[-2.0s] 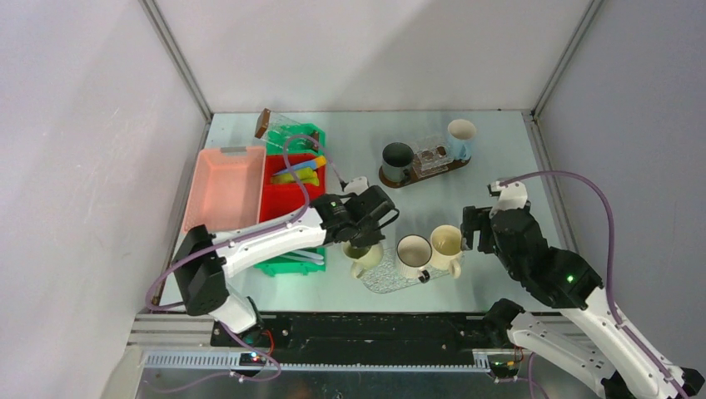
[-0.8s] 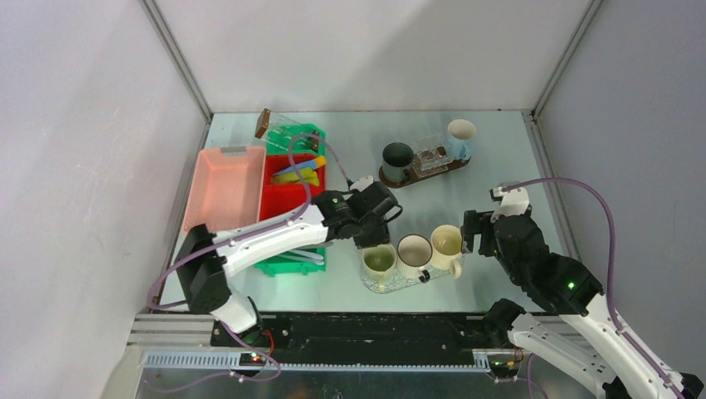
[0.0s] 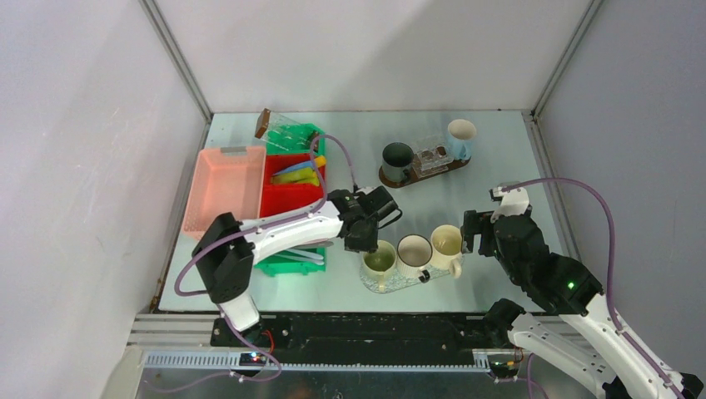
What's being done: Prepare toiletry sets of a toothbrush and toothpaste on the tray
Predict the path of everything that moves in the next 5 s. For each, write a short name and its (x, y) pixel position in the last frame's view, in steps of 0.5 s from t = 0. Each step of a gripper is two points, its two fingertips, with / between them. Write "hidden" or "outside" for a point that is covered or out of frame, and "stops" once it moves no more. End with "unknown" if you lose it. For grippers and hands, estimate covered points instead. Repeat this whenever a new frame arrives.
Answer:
robot's left gripper: (359, 250)/(369, 251) (366, 258)/(366, 258) (366, 260)/(366, 260) (367, 267)/(367, 268) (366, 268)/(367, 269) (367, 265)/(368, 265) (363, 263)/(370, 264) (331, 230)/(358, 225) (259, 164)/(289, 148) (237, 142)/(260, 123) (242, 127)/(262, 108)
robot's right gripper: (463, 228)/(497, 223) (462, 228)/(497, 224) (462, 228)/(497, 224) (462, 228)/(496, 224) (462, 228)/(496, 224) (461, 229)/(496, 224) (461, 229)/(496, 224) (457, 229)/(492, 224) (451, 222)/(486, 217) (445, 214)/(480, 210) (438, 211)/(473, 207)

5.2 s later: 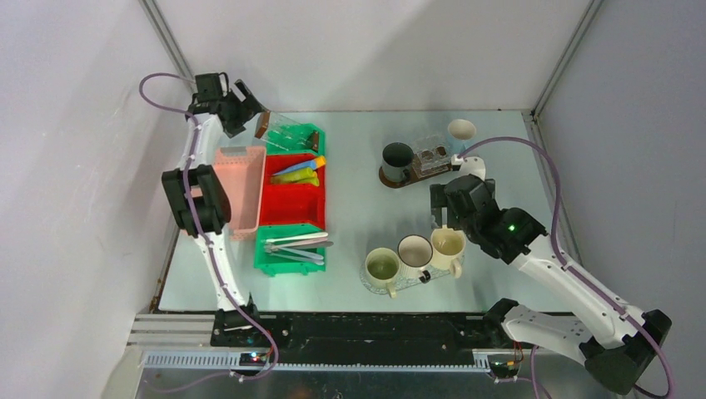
clear holder with brown wooden ends: (288, 132) (289, 133) (289, 131) (279, 115) (278, 116) (283, 120) (301, 123) (330, 138) (344, 143) stops
robot's left gripper: (246, 127)/(265, 109) (259, 130)/(274, 115) (263, 131)/(274, 119) (248, 111)/(260, 98) (247, 124)/(256, 108) (254, 134)/(260, 115) (280, 143)/(285, 125) (303, 155)/(309, 137) (317, 160)/(323, 143) (320, 162)/(327, 145) (324, 163)/(330, 146)
robot's right gripper: (438, 211)/(472, 207) (434, 209)/(468, 207) (433, 208)/(468, 206) (434, 207)/(469, 205) (423, 197)/(458, 188) (394, 177)/(428, 162) (367, 165)/(398, 143) (354, 172)/(375, 145) (347, 165)/(361, 144) (353, 156)/(360, 144) (355, 150)/(363, 138)

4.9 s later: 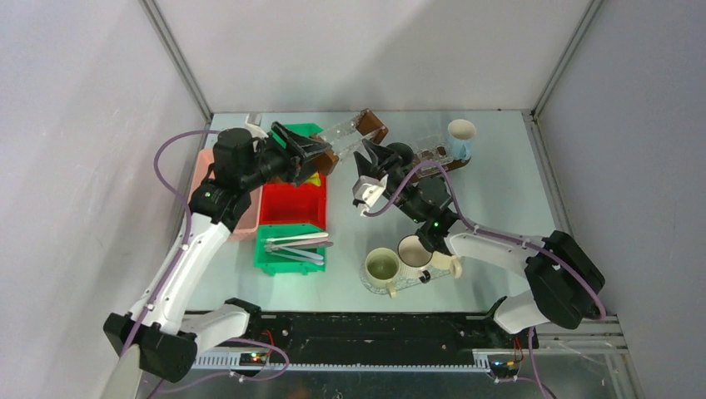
clear holder with brown wooden ends: (349, 141) (351, 145) (351, 149) (353, 158) (357, 177) (362, 184) (372, 172) (377, 168) (378, 168) (379, 168) (390, 182)
robot's left gripper: (323, 163)/(330, 146) (325, 167)/(332, 151) (326, 169)/(333, 153) (327, 173)/(335, 157) (329, 191)/(337, 176) (333, 197)/(341, 182) (339, 183)/(343, 166) (344, 182)/(347, 165) (346, 181)/(348, 164) (348, 185)/(349, 169) (341, 197)/(349, 174)
robot's right gripper: (355, 150)/(362, 139) (357, 147)/(368, 131) (358, 146)/(360, 142) (361, 154)/(363, 149) (367, 184)/(368, 179) (369, 195)/(372, 186) (400, 186)/(417, 169) (401, 171)/(421, 161) (398, 164)/(416, 156) (403, 160)/(414, 155) (422, 174)/(434, 169)

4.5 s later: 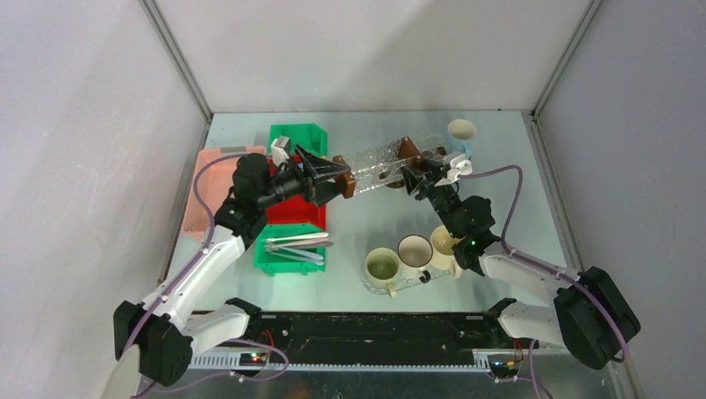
clear holder with brown wooden ends: (378, 168) (389, 182) (401, 195) (405, 207) (398, 220) (398, 228) stops
robot's left gripper: (348, 185)/(349, 168) (342, 197)/(350, 174) (308, 181)/(330, 168) (257, 182)/(290, 181) (247, 185)/(282, 186) (242, 182)/(278, 183) (242, 182)/(278, 183) (243, 182)/(279, 184) (251, 180)/(285, 178) (264, 166)/(297, 169) (282, 163)/(306, 173)
robot's right gripper: (403, 159)/(414, 155) (420, 173)/(432, 167) (434, 187)/(446, 182) (431, 201)/(442, 196) (418, 214)/(427, 209) (417, 219)/(426, 214) (420, 222)/(430, 217) (417, 211)/(438, 202) (453, 167)/(488, 168) (462, 179)/(495, 184) (464, 182)/(497, 186)

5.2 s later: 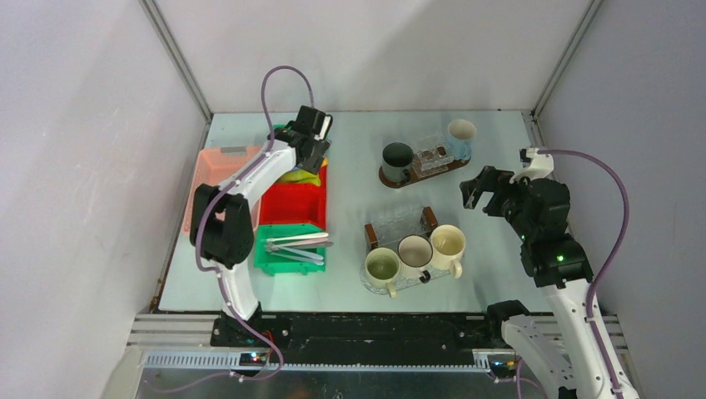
yellow-green toothpaste tube: (295, 176) (295, 176) (295, 176) hidden hidden hidden (300, 144) (329, 147) (357, 150) (364, 153) (365, 152)
robot's left gripper: (290, 160)/(310, 168) (299, 167)/(315, 174) (301, 169)/(313, 175) (298, 166)/(306, 171) (278, 144)/(286, 147) (262, 139)/(271, 139) (290, 138)/(298, 137) (320, 138)/(325, 137) (331, 134)/(333, 133) stops
robot's right gripper: (463, 183)/(497, 186) (463, 184)/(496, 188) (462, 185)/(495, 190) (464, 185)/(496, 190) (460, 183)/(490, 186) (440, 170)/(465, 171) (419, 157)/(435, 163) (404, 152)/(415, 163) (393, 147)/(400, 159) (383, 149)/(388, 156) (392, 150)/(397, 158)

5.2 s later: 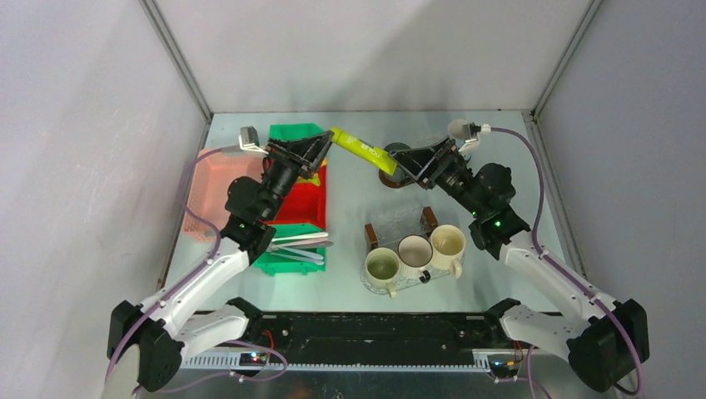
yellow-green toothpaste tube: (365, 151) (365, 151) (391, 155) (406, 174) (404, 184) (405, 190) (405, 186) (405, 181) (405, 179) (415, 158) (428, 134)
robot's left gripper: (332, 135)/(331, 132) (331, 134)/(330, 131) (332, 148)/(336, 141) (329, 145)/(356, 165) (361, 168)/(375, 200) (379, 175)/(387, 202) (389, 184)/(392, 194) (386, 183)/(390, 192) (385, 184)/(390, 193) (347, 174)/(374, 200) (270, 182)/(305, 190)
robot's right gripper: (390, 152)/(395, 159) (390, 155)/(390, 156) (411, 152)/(411, 152) (426, 168)/(426, 168) (424, 176)/(424, 176) (422, 183)/(422, 183) (420, 182)/(422, 183) (417, 177)/(428, 176) (413, 175)/(413, 175) (427, 151)/(427, 151) (438, 124)/(438, 124)

